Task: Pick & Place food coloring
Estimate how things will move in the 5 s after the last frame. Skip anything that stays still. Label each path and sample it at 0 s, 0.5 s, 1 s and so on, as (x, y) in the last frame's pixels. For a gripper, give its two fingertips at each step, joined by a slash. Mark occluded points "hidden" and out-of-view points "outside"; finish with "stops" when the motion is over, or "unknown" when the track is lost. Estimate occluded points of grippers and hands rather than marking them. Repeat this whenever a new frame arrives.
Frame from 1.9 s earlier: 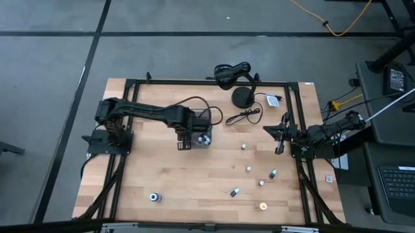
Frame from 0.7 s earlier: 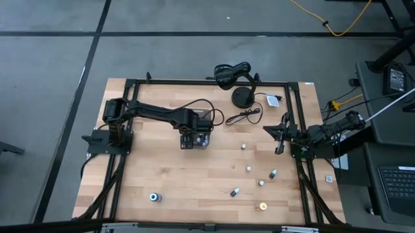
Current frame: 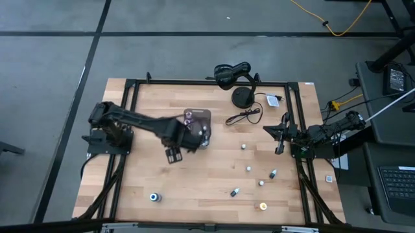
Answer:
robot's left gripper: (169, 137)/(172, 148) (157, 170)/(164, 180) (154, 192)/(162, 200) (152, 191)/(160, 199) (152, 193)/(158, 199) (156, 193)/(160, 197) (160, 174)/(163, 179) (166, 145)/(168, 150) (177, 132)/(177, 137) (187, 133)/(187, 138) (187, 136)/(187, 141)

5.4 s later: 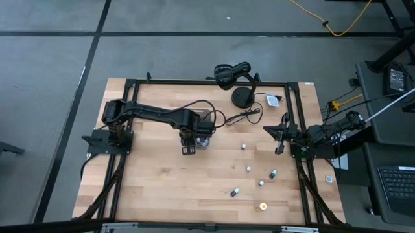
robot's left gripper: (188, 136)/(189, 141) (187, 135)/(187, 142) (193, 134)/(194, 145) (196, 153)/(194, 166) (201, 171)/(199, 186) (220, 173)/(221, 190) (224, 169)/(225, 184) (229, 173)/(229, 187) (233, 176)/(233, 191) (233, 179)/(233, 194) (234, 181)/(233, 196)
robot's right gripper: (263, 127)/(263, 127) (263, 127)/(263, 127) (263, 127)/(263, 127) (263, 127)/(263, 127) (263, 127)/(263, 127) (263, 127)/(263, 127) (263, 127)/(263, 127) (262, 133)/(262, 133) (266, 134)/(266, 134) (269, 134)/(267, 130) (262, 156)/(260, 152)

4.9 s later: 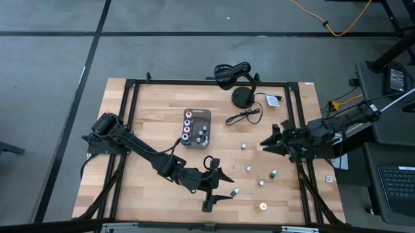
robot's right gripper: (262, 150)/(260, 145) (273, 179)/(271, 175) (280, 199)/(277, 193) (278, 208)/(277, 202) (276, 209)/(276, 202) (277, 207)/(277, 201) (282, 209)/(282, 201) (273, 208)/(275, 193) (268, 209)/(270, 194) (265, 217)/(267, 203) (260, 214)/(262, 200)

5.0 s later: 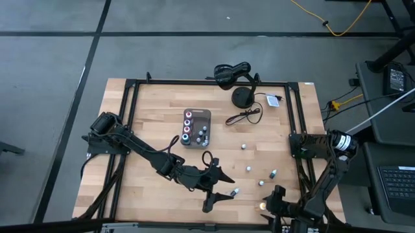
yellow food coloring bottle: (261, 206) (261, 206) (262, 208) (263, 211) (254, 213) (228, 194) hidden hidden hidden hidden (218, 141)
robot's left gripper: (235, 182)/(234, 197) (235, 182)/(234, 197) (235, 182)/(234, 197) (236, 182)/(235, 196) (233, 174)/(231, 189) (225, 177)/(222, 191) (219, 174)/(217, 188) (218, 172)/(217, 184) (218, 175)/(218, 181) (219, 165)/(218, 172) (218, 137)/(219, 143)
robot's right gripper: (260, 214)/(262, 200) (258, 214)/(260, 200) (258, 211)/(260, 203) (259, 213)/(260, 209) (251, 215)/(251, 210) (226, 197)/(228, 192) (215, 186)/(217, 181) (213, 185)/(214, 180) (213, 185)/(214, 180) (222, 185)/(228, 170) (240, 169)/(249, 154)

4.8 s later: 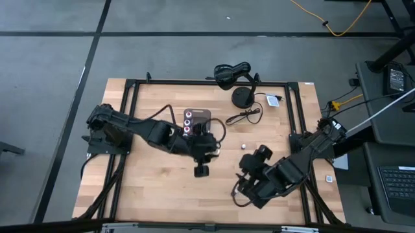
yellow food coloring bottle: (217, 147) (220, 131) (214, 132) (201, 131) (199, 132) hidden hidden hidden hidden hidden hidden
robot's left gripper: (217, 149)/(218, 155) (222, 129)/(224, 135) (216, 131)/(217, 136) (202, 129)/(204, 134) (201, 130)/(202, 135) (199, 125)/(202, 129) (195, 123)/(199, 125) (192, 126)/(197, 128) (192, 131)/(196, 133) (191, 133)/(196, 134) (191, 138)/(196, 140)
robot's right gripper: (237, 173)/(245, 158) (242, 163)/(250, 148) (234, 161)/(244, 147) (232, 158)/(242, 145) (232, 158)/(242, 145) (232, 158)/(242, 145) (229, 149)/(240, 137) stops

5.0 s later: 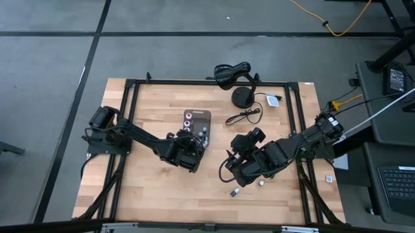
robot's left gripper: (191, 138)/(196, 140) (190, 139)/(198, 143) (196, 134)/(204, 139) (204, 136)/(209, 145) (183, 107)/(189, 117) (150, 89)/(156, 97) (143, 97)/(148, 105) (137, 94)/(143, 100) (156, 111)/(159, 118) (163, 118)/(164, 126) (160, 107)/(163, 115)
robot's right gripper: (228, 150)/(238, 137) (228, 150)/(238, 137) (227, 150)/(238, 137) (228, 152)/(238, 139) (223, 155)/(233, 142) (218, 157)/(228, 143) (216, 153)/(227, 141) (214, 153)/(225, 141) (213, 151)/(224, 140) (212, 153)/(223, 141) (211, 154)/(222, 143)

